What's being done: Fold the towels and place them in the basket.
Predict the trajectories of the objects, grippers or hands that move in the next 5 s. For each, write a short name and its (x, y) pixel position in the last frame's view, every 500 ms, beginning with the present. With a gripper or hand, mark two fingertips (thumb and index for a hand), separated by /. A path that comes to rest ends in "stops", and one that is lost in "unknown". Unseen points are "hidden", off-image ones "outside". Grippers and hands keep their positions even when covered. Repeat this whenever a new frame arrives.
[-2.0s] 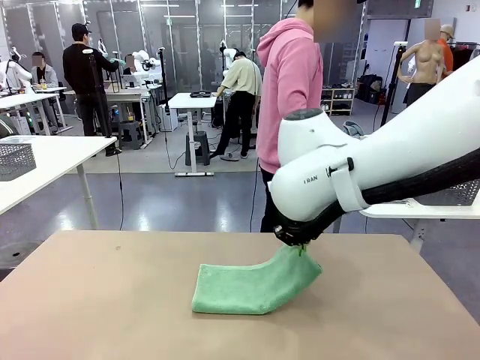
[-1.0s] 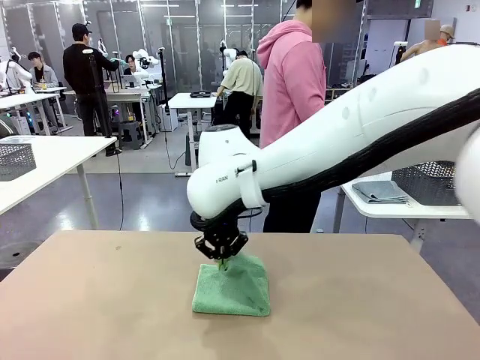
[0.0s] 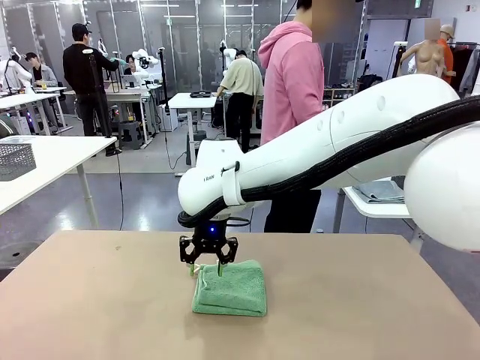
robot's right gripper: (220, 273)/(191, 272) (220, 272)/(189, 271) (220, 273)/(189, 271) (220, 273)/(189, 271) (224, 258)/(193, 253) (269, 264)/(241, 250) (277, 286)/(253, 269) (273, 291)/(251, 273) (263, 290)/(243, 273) (252, 288)/(242, 280) (245, 287)/(243, 285)

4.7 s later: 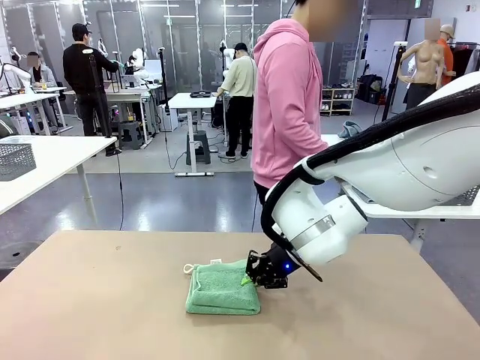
green towel: (223, 288) (221, 288) (229, 288) (252, 286) (295, 289) (353, 293) (399, 298) (401, 303) stops
hand on the left: outside outside outside outside outside outside (327, 195)/(321, 200) (319, 197)/(314, 201) (306, 194)/(300, 199) (293, 194)/(288, 198) (257, 189)/(253, 194)
hand on the right: outside outside outside outside outside outside outside (331, 145)/(335, 147) (347, 128)/(352, 127) (353, 111)/(357, 110) (344, 99)/(348, 97)
robot's right gripper: (248, 288)/(243, 283) (242, 287)/(241, 286) (243, 287)/(242, 286) (261, 280)/(259, 279) (323, 274)/(321, 273) (382, 279)/(380, 278) (426, 287)/(412, 282) (437, 286)/(414, 280) (444, 285)/(413, 277) stops

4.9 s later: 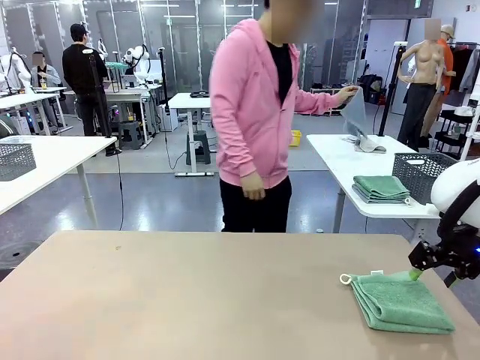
light blue towel: (355, 114) (303, 166) (215, 182) (220, 203) (214, 202) (206, 264) (209, 310) (216, 299) stops
hand on the left: (264, 195)/(259, 200) (229, 167)/(228, 174) (216, 164)/(213, 171) (195, 180)/(194, 188) (157, 168)/(158, 179) (147, 215)/(146, 230) (157, 258)/(159, 274) (167, 249)/(168, 263) (204, 226)/(203, 235) (249, 208)/(246, 216) (294, 190)/(289, 198)
hand on the right: (355, 92)/(359, 88) (301, 127)/(305, 132) (224, 150)/(228, 155) (244, 171)/(247, 178) (263, 162)/(264, 172) (269, 216)/(270, 228) (266, 260)/(268, 274) (269, 248)/(272, 262) (291, 212)/(304, 218) (292, 191)/(300, 197) (293, 170)/(296, 176)
robot's right gripper: (445, 286)/(413, 278) (464, 252)/(432, 246) outside outside outside outside outside outside outside outside (441, 207)/(462, 250)

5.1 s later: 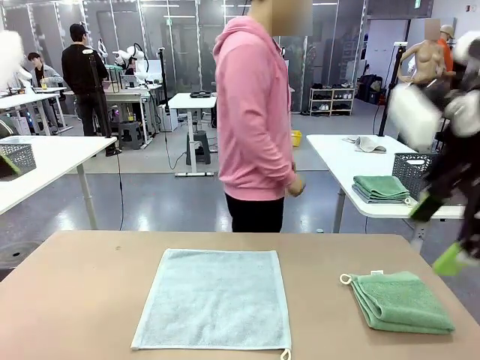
light grey towel: (368, 144) (368, 144) (368, 144) (365, 145) hidden hidden (339, 160) (337, 163) (341, 166) (354, 153) (386, 121)
hand on the left: (303, 187)/(298, 194) outside (360, 148)/(367, 151) (358, 148)/(365, 152) outside outside (342, 161)/(339, 168) (349, 162)/(346, 169) (356, 161)/(351, 170) (374, 143)/(370, 151) (407, 98)/(405, 106)
hand on the right: (293, 166)/(295, 172) outside outside outside outside outside (329, 143)/(334, 146) outside (329, 136)/(334, 139) outside (373, 90)/(376, 96)
robot's left gripper: outside/(16, 178) (78, 276)/(95, 234) (88, 281)/(103, 241) (92, 284)/(107, 245) (118, 319)/(133, 283) (138, 338)/(148, 303) (141, 353)/(150, 318) (139, 358)/(147, 325) outside/(144, 329) (139, 358)/(145, 335) (142, 353)/(145, 341)
robot's right gripper: (416, 224)/(440, 271) (352, 278)/(373, 323) (346, 280)/(364, 324) (342, 284)/(360, 328) (305, 304)/(318, 343) (283, 321)/(292, 358) (282, 331)/outside (283, 332)/outside (282, 333)/outside (283, 334)/outside (285, 336)/(286, 357)

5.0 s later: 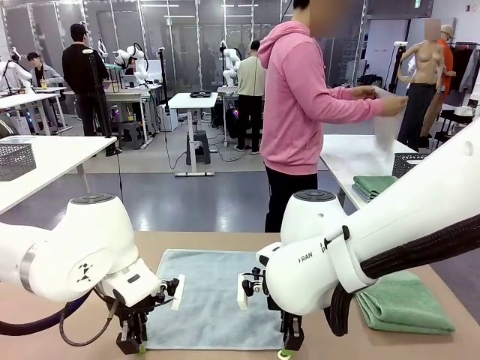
light blue towel: (216, 299) (217, 303) (217, 307) (218, 306) (219, 301) (221, 297) (224, 290) stops
light grey towel: (386, 121) (376, 137) (366, 153) hidden hidden hidden hidden hidden hidden hidden hidden
hand on the left: (407, 98)/(405, 106) (382, 126)/(380, 133) (358, 153)/(356, 159) outside outside outside outside outside outside outside outside
hand on the right: (373, 90)/(376, 96) outside outside outside outside outside outside outside outside (341, 135)/(346, 137) (343, 136)/(350, 137)
robot's left gripper: (142, 353)/(145, 341) (143, 350)/(145, 345) (144, 344)/(146, 339) (148, 334)/(150, 329) (147, 308)/(149, 303) (154, 276)/(155, 272) (157, 264)/(159, 261) (167, 261)/(169, 258) (173, 264)/(174, 262) (175, 266)/(178, 259) (172, 268)/(176, 254)
robot's right gripper: (285, 336)/(286, 357) (284, 344)/(285, 348) (285, 342)/(286, 346) (293, 326)/(294, 330) (289, 303)/(290, 307) (285, 285)/(285, 288) (289, 262)/(289, 264) (292, 262)/(292, 265) (288, 266)/(288, 268) (286, 259)/(285, 274) (292, 254)/(289, 274)

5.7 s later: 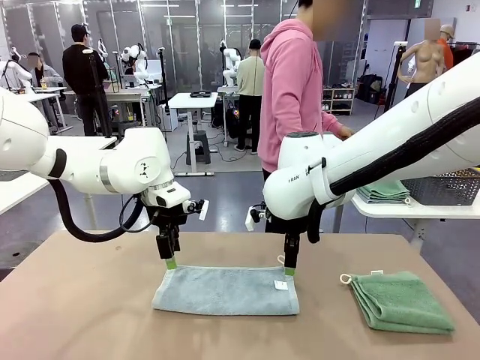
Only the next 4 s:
robot's left gripper: (172, 266)/(177, 249) (173, 266)/(178, 249) (173, 265)/(178, 248) (151, 236)/(153, 219) (125, 227)/(123, 209) (128, 229)/(126, 213) (66, 184)/(65, 167) (23, 139)/(22, 122) outside
robot's right gripper: (292, 252)/(289, 274) (292, 251)/(289, 273) (292, 251)/(289, 273) (309, 238)/(290, 257) (311, 244)/(287, 260) (310, 244)/(285, 259) (307, 268)/(275, 271) (308, 284)/(275, 282) (308, 288)/(276, 285)

